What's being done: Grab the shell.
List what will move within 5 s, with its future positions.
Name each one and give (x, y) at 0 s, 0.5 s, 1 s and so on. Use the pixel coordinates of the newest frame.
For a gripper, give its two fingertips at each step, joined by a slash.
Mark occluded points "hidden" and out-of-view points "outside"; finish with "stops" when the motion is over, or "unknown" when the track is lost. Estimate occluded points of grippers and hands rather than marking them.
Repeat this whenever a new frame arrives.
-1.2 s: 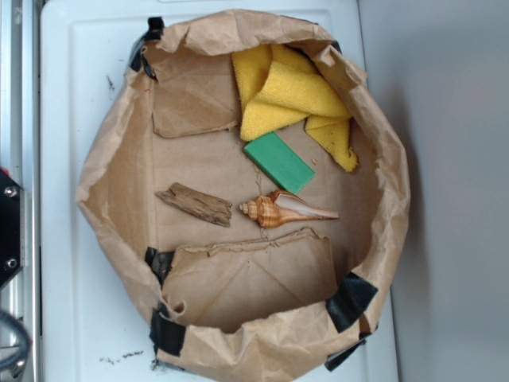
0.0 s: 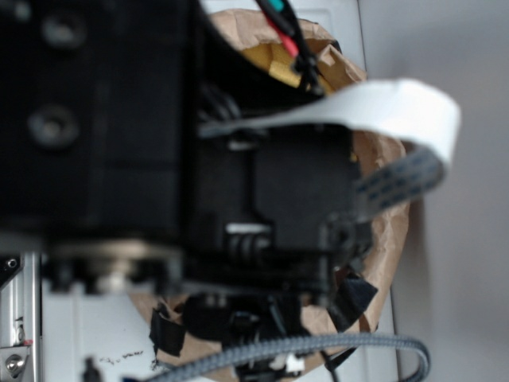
orange spiral seashell: hidden hidden hidden (282, 209) (282, 209) hidden hidden hidden hidden hidden (243, 199)
green rectangular block: hidden hidden hidden (279, 162) hidden (279, 162) (279, 162) (284, 158) (287, 156) hidden hidden
robot gripper: (266, 147)/(266, 231) (266, 147)/(266, 231) (260, 142)/(258, 223) (257, 140)/(254, 218) (278, 156)/(272, 231) (288, 173)/(283, 244) (297, 179)/(289, 247) (293, 186)/(284, 237) (282, 189)/(272, 228) (274, 183)/(268, 223) (266, 177)/(264, 218)

